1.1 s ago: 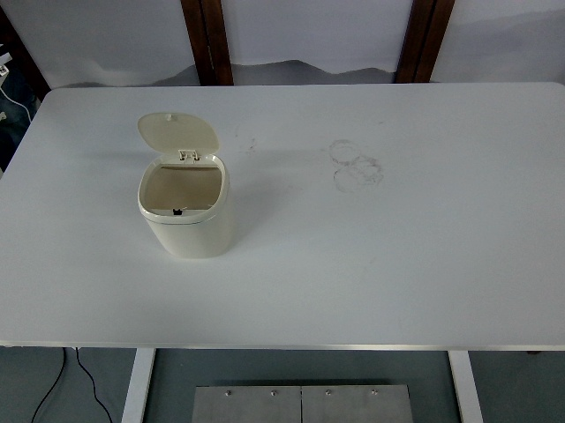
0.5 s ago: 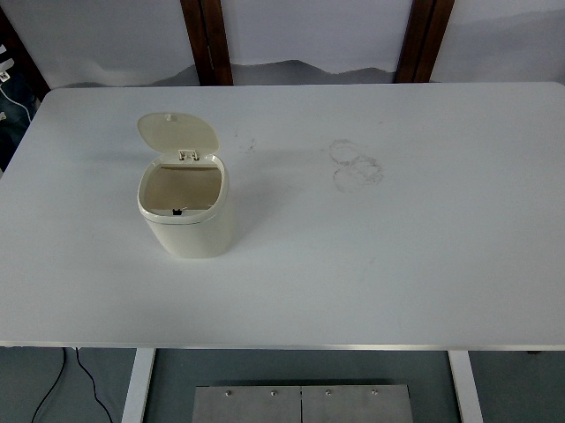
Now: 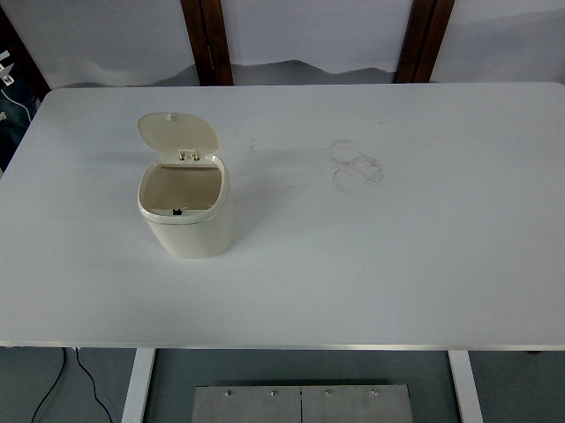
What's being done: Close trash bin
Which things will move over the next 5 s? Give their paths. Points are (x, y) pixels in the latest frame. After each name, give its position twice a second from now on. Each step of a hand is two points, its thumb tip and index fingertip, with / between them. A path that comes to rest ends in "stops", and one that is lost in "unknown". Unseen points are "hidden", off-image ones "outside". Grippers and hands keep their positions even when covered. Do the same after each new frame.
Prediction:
cream trash bin lid: (178, 134) (178, 134) (178, 134) (178, 134) (178, 135) (178, 136) (178, 143) (178, 164) (180, 175) (180, 178) (181, 181)
black and white robot hand: outside (15, 67)/(41, 35) (33, 41)/(62, 14) (109, 54)/(122, 16) (161, 92)/(166, 42) (178, 122)/(192, 67) (179, 140)/(193, 86) (189, 175)/(204, 125) (191, 189)/(207, 139) (192, 198)/(209, 147) (187, 204)/(203, 155)

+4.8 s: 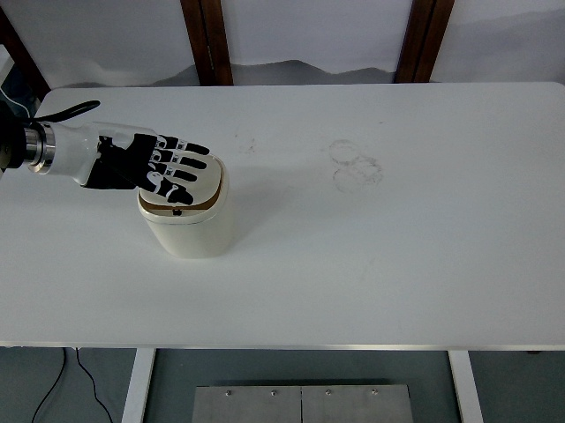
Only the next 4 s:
black and white robot hand: (192, 202)/(209, 152) (180, 207)/(195, 159) (180, 208)/(195, 160) (180, 210)/(195, 162) (179, 201)/(194, 152) (175, 112)/(188, 59) outside outside outside

